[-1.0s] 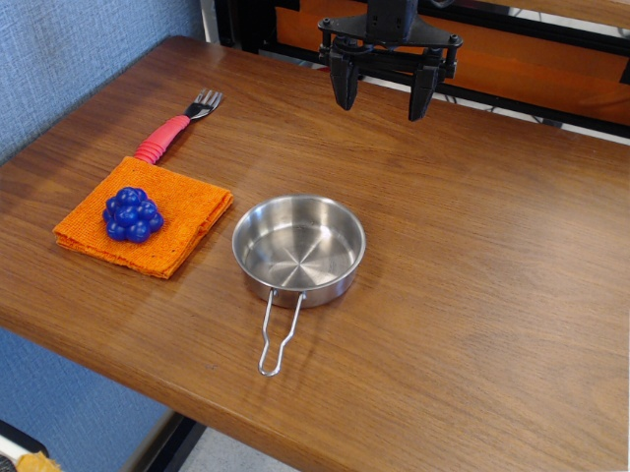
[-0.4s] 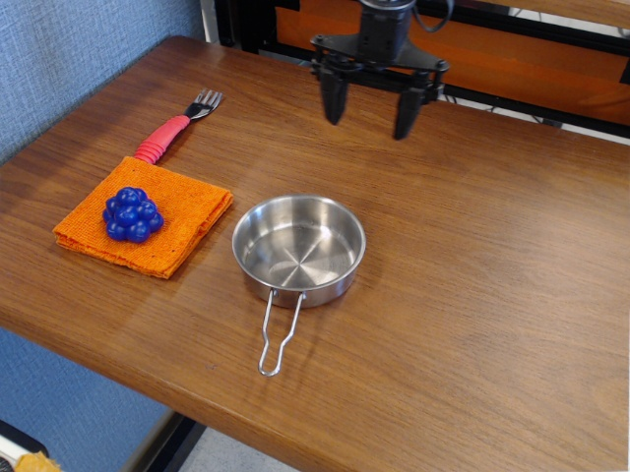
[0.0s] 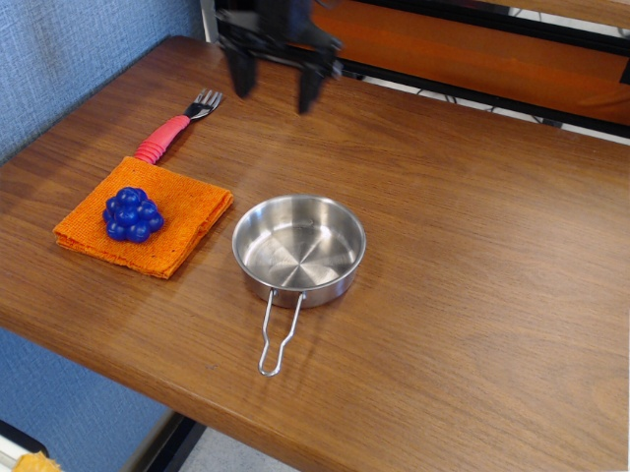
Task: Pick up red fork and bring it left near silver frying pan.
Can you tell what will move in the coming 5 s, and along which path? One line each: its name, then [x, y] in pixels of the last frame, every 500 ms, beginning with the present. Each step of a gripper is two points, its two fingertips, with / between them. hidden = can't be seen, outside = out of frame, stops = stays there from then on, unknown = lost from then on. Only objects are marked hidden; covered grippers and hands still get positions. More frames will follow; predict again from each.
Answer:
red-handled fork: [175, 128] [175, 128] [175, 128] [175, 128] [173, 127] [190, 100] [239, 87] [309, 122] [379, 158] [406, 212] [412, 230]
black robot gripper: [242, 96]/[304, 112] [206, 110]/[263, 125] [170, 124]/[223, 139] [143, 135]/[188, 149] [152, 136]/[177, 145] [167, 107]/[189, 118] [220, 92]/[228, 103] [296, 122]/[292, 135] [372, 152]/[356, 166] [398, 206]/[383, 219] [407, 218]/[389, 237]

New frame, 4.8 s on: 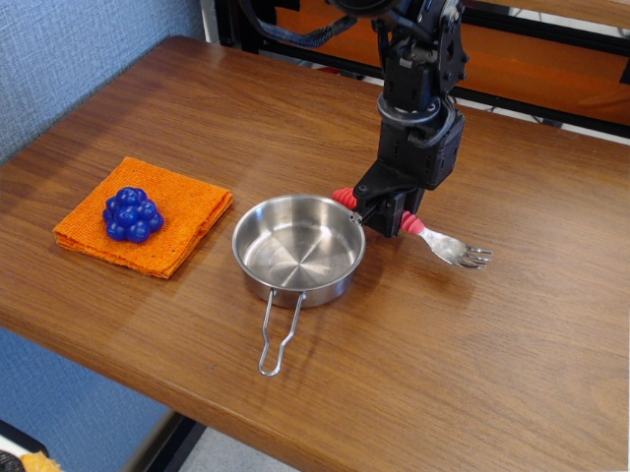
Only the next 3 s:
red-handled fork: [411, 227] [415, 235] [417, 239] stops
black robot gripper: [404, 221]/[388, 236] [413, 214]/[391, 238] [426, 206]/[392, 246] [373, 166]/[368, 208] [320, 126]/[343, 170] [232, 101]/[279, 136] [138, 95]/[203, 113]

